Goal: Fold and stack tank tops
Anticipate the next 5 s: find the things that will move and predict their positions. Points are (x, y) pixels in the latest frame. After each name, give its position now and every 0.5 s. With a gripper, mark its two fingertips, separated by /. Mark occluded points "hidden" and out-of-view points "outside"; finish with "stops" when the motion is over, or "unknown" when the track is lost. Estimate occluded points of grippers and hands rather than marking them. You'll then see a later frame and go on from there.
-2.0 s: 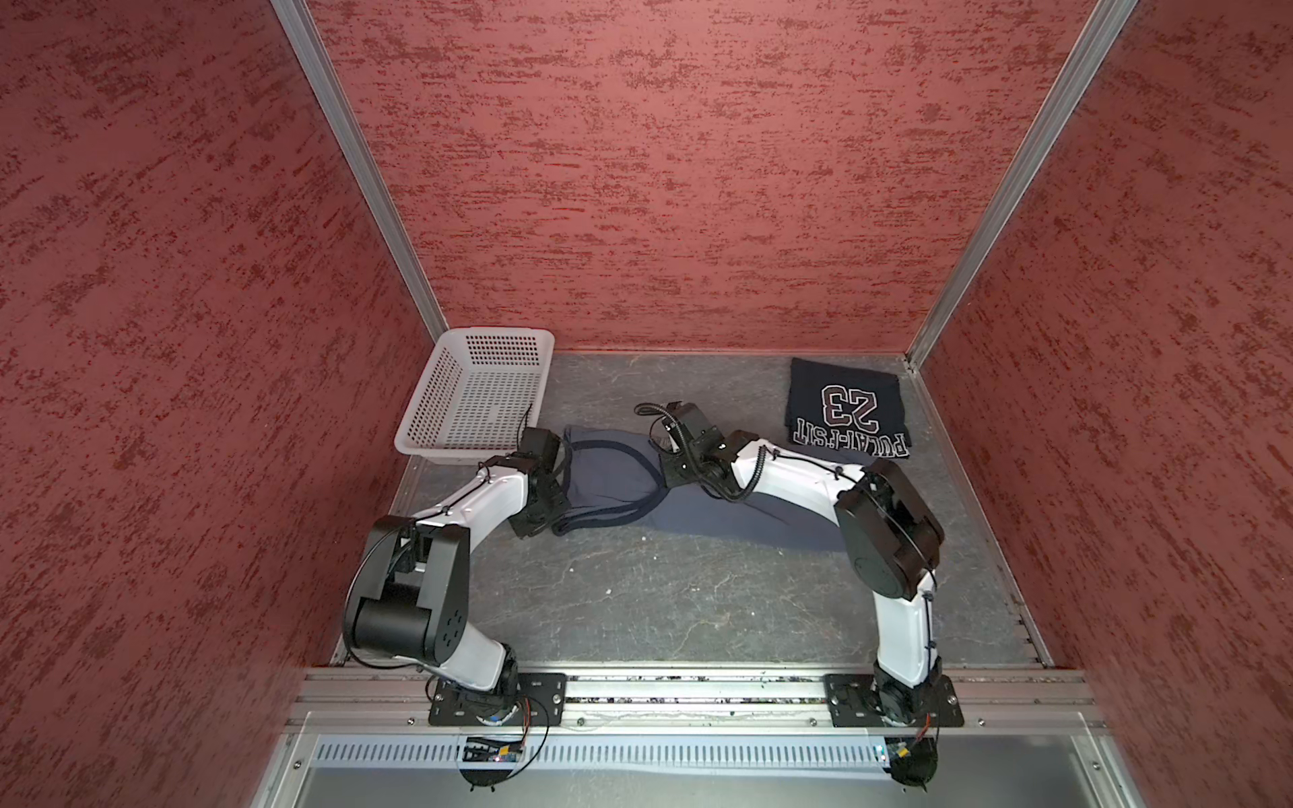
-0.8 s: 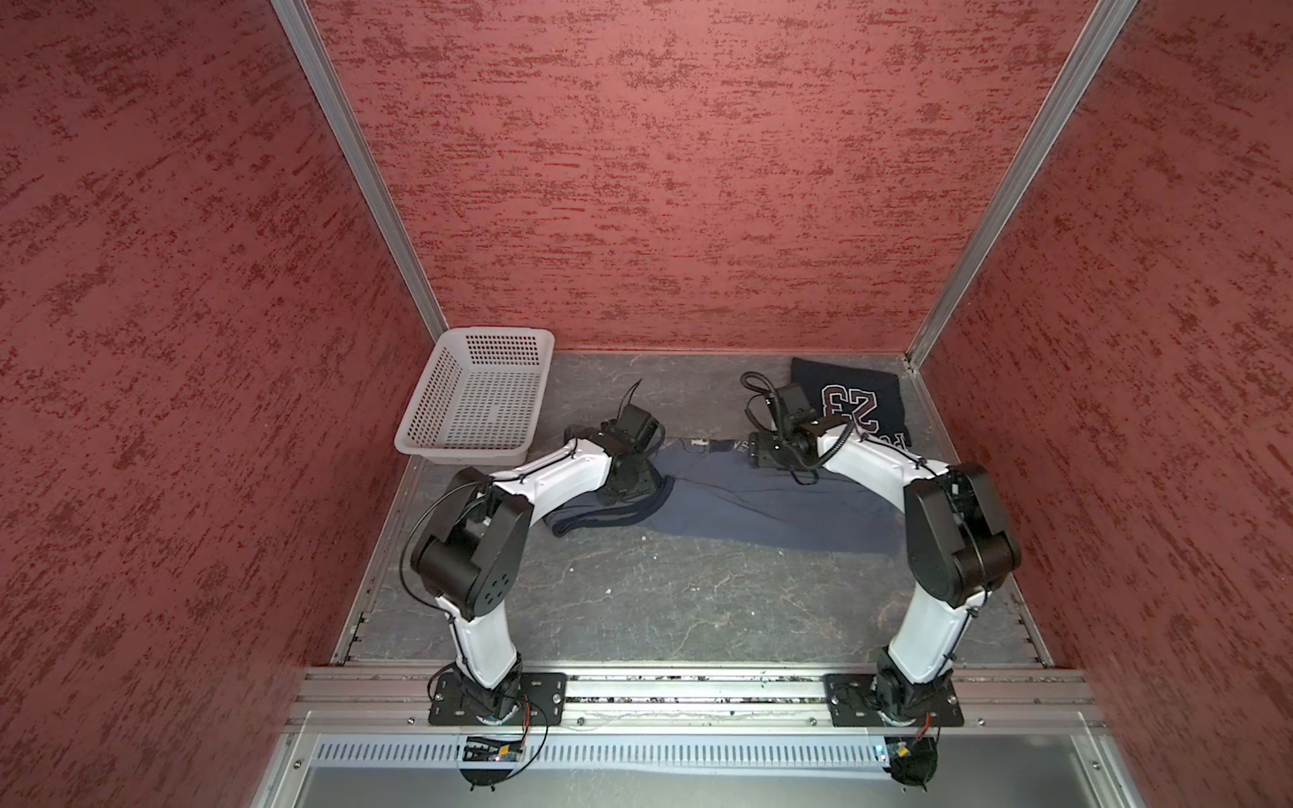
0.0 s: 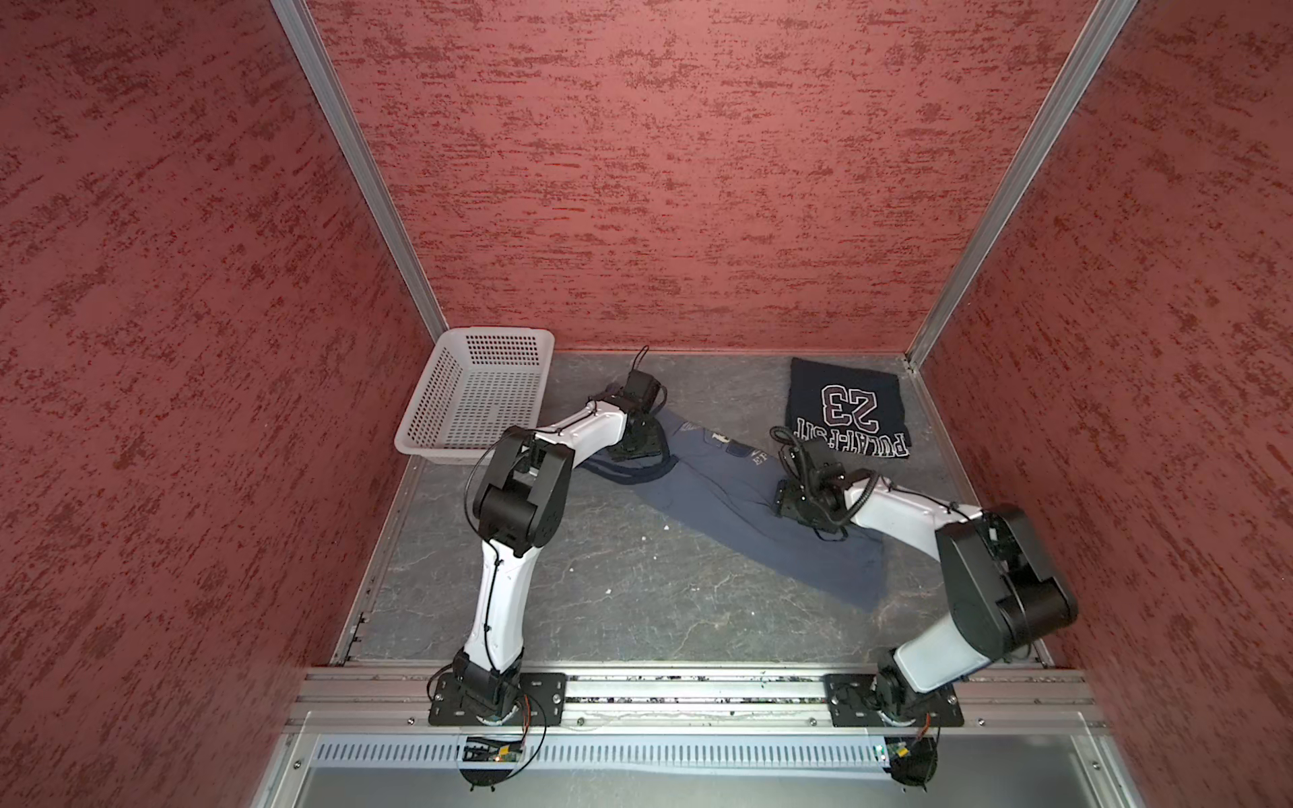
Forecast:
blue-grey tank top: (750, 503) (727, 517) (727, 517) (726, 517) (724, 517) (720, 519) (711, 522) stops
robot's left gripper: (630, 453)/(653, 450) (618, 412)/(649, 406) (573, 426)/(599, 410) (573, 428)/(594, 412) (589, 412)/(593, 409) (591, 410)/(594, 409) (580, 408)/(583, 408) (585, 401)/(589, 401) (598, 397)/(611, 400) (587, 396)/(610, 399) (585, 396)/(609, 393)
robot's right gripper: (775, 510)/(809, 520) (742, 539)/(779, 549) (746, 537)/(784, 546) (747, 545)/(785, 553) (752, 549)/(790, 557) (750, 550)/(785, 558) (733, 563)/(768, 566) (730, 565)/(767, 566) (723, 568)/(759, 569) stops

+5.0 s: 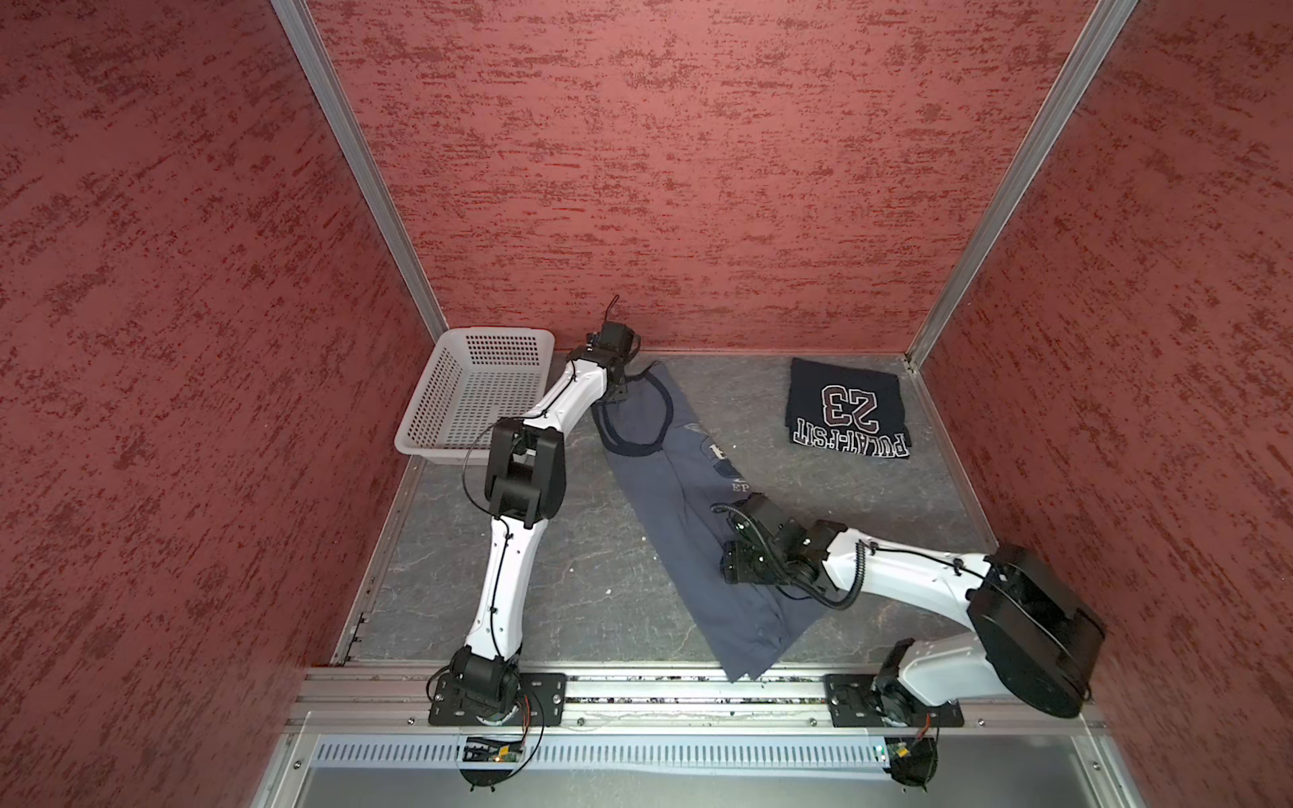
blue-grey tank top: (709, 523) (709, 523) (709, 523) (705, 527) (701, 529) (700, 529) (693, 524) (687, 513) stops
robot's left gripper: (585, 396)/(609, 393) (578, 390)/(593, 385) (589, 401)/(602, 397) (572, 402)/(586, 398) (586, 388)/(624, 382) (610, 475)/(641, 470) (628, 458)/(653, 454) (612, 472)/(651, 469) (598, 609)/(639, 606) (611, 653)/(646, 649) (640, 642)/(647, 641)
robot's right gripper: (720, 569)/(756, 570) (719, 568)/(754, 569) (720, 568)/(754, 569) (710, 582)/(744, 582) (722, 584)/(761, 585) (749, 570)/(786, 574) (728, 577)/(758, 580) (732, 587)/(764, 593) (753, 616)/(781, 622) (751, 623)/(769, 627) (755, 623)/(758, 624)

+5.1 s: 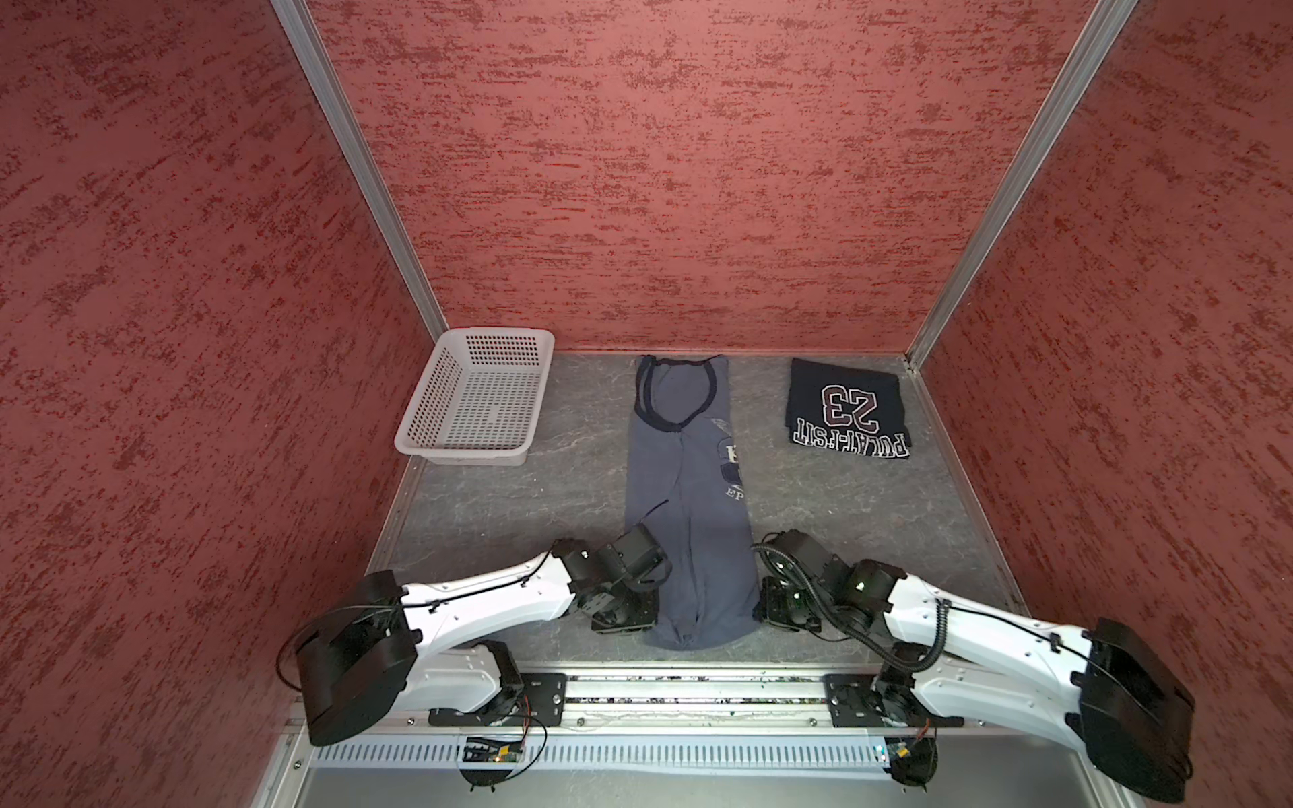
blue-grey tank top: (687, 509) (689, 457) (689, 446) (689, 440) (689, 440) (689, 440) (689, 442) (688, 442) (683, 431) (685, 432) (697, 424)
robot's left gripper: (647, 626)/(649, 626) (656, 497)/(657, 496) (648, 442)/(649, 442) (614, 444)/(647, 432) (628, 529)/(660, 518) (648, 519)/(659, 515) (658, 501)/(659, 501) (640, 418)/(641, 417) (614, 394)/(631, 378) (622, 440)/(653, 423) (636, 442)/(659, 429)
robot's right gripper: (753, 616)/(754, 616) (747, 486)/(748, 486) (743, 431)/(744, 431) (742, 431)/(769, 438) (747, 496)/(772, 505) (743, 500)/(750, 502) (761, 475)/(762, 475) (730, 393)/(731, 393) (716, 358)/(735, 365) (724, 410)/(753, 419) (713, 419)/(735, 426)

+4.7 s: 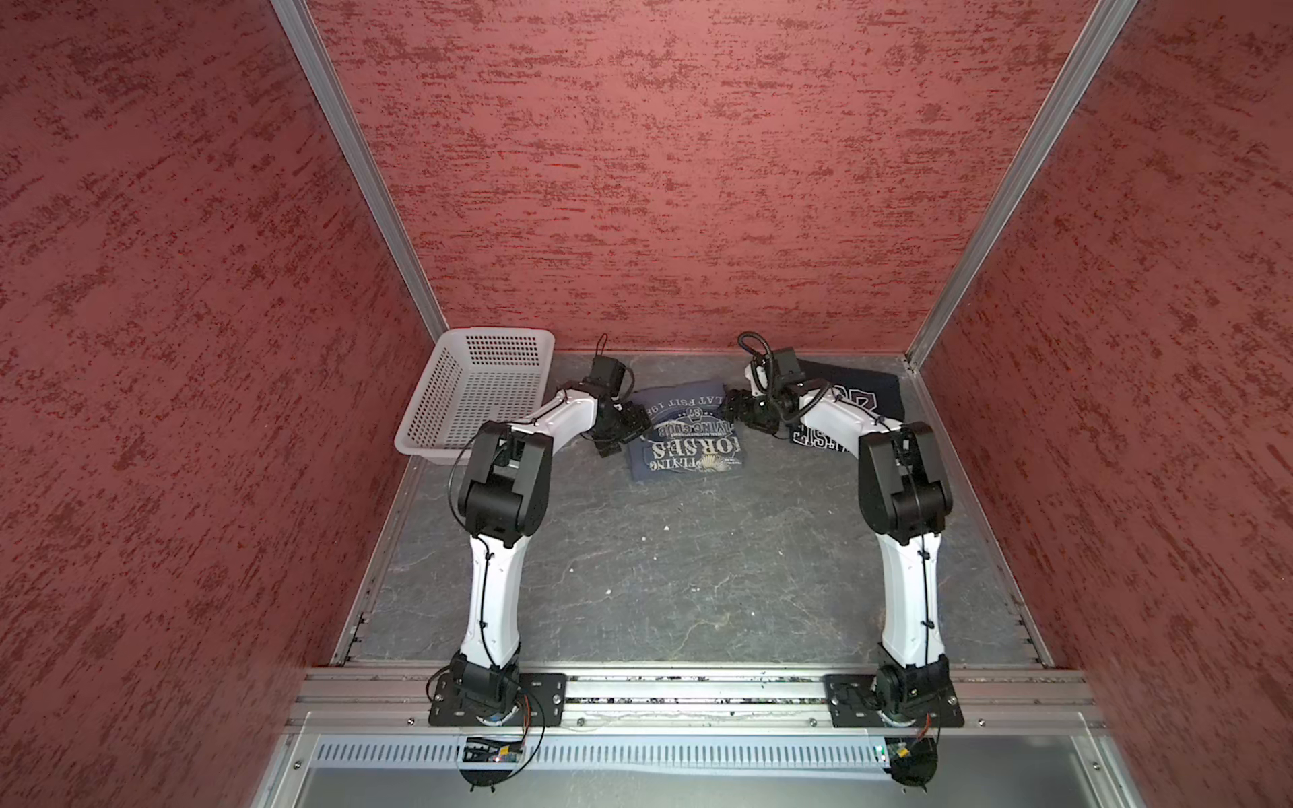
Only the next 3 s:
blue-grey tank top: (685, 432) (708, 417) (744, 405) (814, 400) (850, 402) stops
robot's left gripper: (622, 448)/(652, 431) (658, 436)/(668, 430) (724, 379)/(727, 377) (793, 376)/(796, 375) (781, 391)/(806, 382) (657, 390)/(697, 379) (513, 451)/(561, 444)
robot's right gripper: (717, 413)/(745, 421) (717, 421)/(728, 425) (786, 368)/(788, 369) (869, 374)/(871, 376) (890, 397)/(920, 419) (892, 411)/(930, 439) (833, 457)/(879, 465)

